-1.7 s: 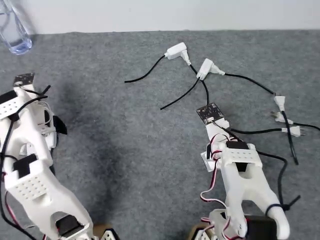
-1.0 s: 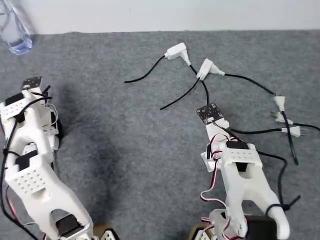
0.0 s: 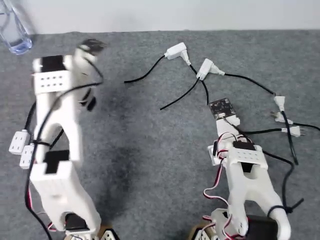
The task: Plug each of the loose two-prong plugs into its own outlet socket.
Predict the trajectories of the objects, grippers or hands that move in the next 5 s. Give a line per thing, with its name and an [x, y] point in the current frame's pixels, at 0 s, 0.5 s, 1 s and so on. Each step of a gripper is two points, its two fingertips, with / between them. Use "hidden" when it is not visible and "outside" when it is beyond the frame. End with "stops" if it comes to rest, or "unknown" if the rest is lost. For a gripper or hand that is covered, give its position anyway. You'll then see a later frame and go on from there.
white outlet socket with black cord: [78, 109] [114, 129] [149, 148] [160, 155] [158, 153] [160, 149] [161, 147] [160, 150] [160, 151] [160, 151] hidden
left gripper: [90, 110]/[82, 105] [120, 133]/[115, 124] [149, 156]/[148, 143] [159, 162]/[158, 149] [158, 163]/[156, 149] [158, 156]/[156, 143] [158, 154]/[156, 140] [158, 157]/[157, 143] [157, 158]/[157, 145] [157, 157]/[157, 144] [160, 149]/[154, 139]
right gripper: [219, 145]/[227, 143] [228, 145]/[236, 143] [236, 144]/[244, 143] [238, 143]/[246, 143] [238, 143]/[246, 143] [237, 143]/[245, 143] [237, 143]/[245, 143] stops

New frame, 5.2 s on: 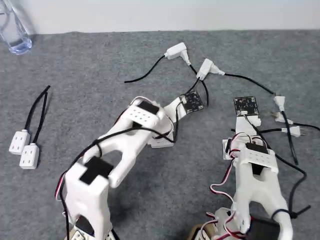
left gripper: [161, 146]/[154, 137] [160, 146]/[157, 136] [170, 133]/[166, 123] [178, 127]/[172, 117] [133, 126]/[123, 120] [88, 151]/[77, 148] [89, 171]/[79, 167] [93, 173]/[82, 169] stops
right gripper: [234, 143]/[242, 143] [234, 143]/[242, 143] [234, 143]/[242, 143] [236, 142]/[244, 142] [250, 133]/[259, 132] [273, 108]/[284, 108] [279, 100]/[292, 98] [276, 105]/[290, 102] [274, 109]/[286, 106] [273, 110]/[283, 108] [276, 107]/[284, 105]

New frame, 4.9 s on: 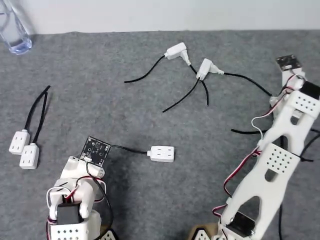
white two-prong plug with black cord: [276, 104] [289, 88] [267, 112] [246, 137] [224, 151] [210, 154] [210, 151] [207, 153] stops
right gripper: [274, 110]/[281, 109] [287, 94]/[295, 92] [270, 119]/[275, 114] [252, 143]/[255, 137] [232, 157]/[233, 149] [218, 159]/[219, 152] [217, 157]/[218, 149] [214, 158]/[216, 151] [213, 158]/[214, 150] [212, 158]/[214, 149] [209, 157]/[211, 148]

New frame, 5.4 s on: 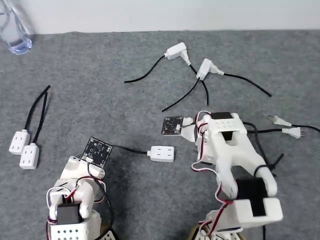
left gripper: [94, 174]/[83, 170] [94, 174]/[83, 170] [94, 174]/[83, 170] [94, 174]/[83, 170] [112, 166]/[102, 161] [135, 156]/[125, 149] [153, 149]/[144, 140] [158, 155]/[147, 144] [162, 161]/[150, 149] stops
right gripper: [209, 157]/[210, 148] [209, 157]/[210, 148] [208, 155]/[210, 146] [207, 152]/[210, 144] [201, 154]/[204, 145] [193, 156]/[195, 148] [185, 158]/[187, 150] [176, 159]/[177, 150] [167, 160]/[168, 151] stops

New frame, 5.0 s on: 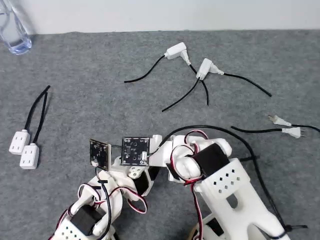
white two-prong plug with black cord: hidden hidden hidden hidden hidden [180, 152] [200, 160] [213, 152] [214, 153] hidden hidden
left gripper: [162, 160]/[150, 148] [161, 160]/[149, 148] [144, 153]/[133, 146] [128, 145]/[117, 144] [104, 142]/[95, 144] [85, 145]/[77, 147] [87, 145]/[79, 149] stops
right gripper: [166, 157]/[167, 149] [164, 157]/[165, 149] [167, 155]/[168, 147] [170, 153]/[171, 144] [174, 150]/[174, 142] [187, 155]/[186, 147] [207, 163]/[206, 155] [218, 157]/[220, 149] [216, 158]/[219, 150] [216, 157]/[218, 149] [215, 155]/[218, 147]

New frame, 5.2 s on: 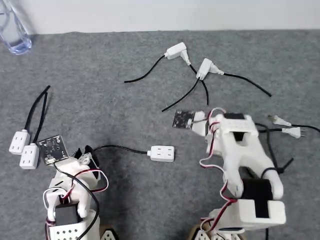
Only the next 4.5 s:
right gripper: [215, 155]/[218, 146] [217, 152]/[220, 144] [215, 149]/[220, 141] [214, 147]/[220, 140] [219, 151]/[225, 145] [219, 154]/[225, 148] [218, 157]/[224, 151] [214, 157]/[220, 150] [214, 152]/[219, 145] [214, 153]/[219, 146]

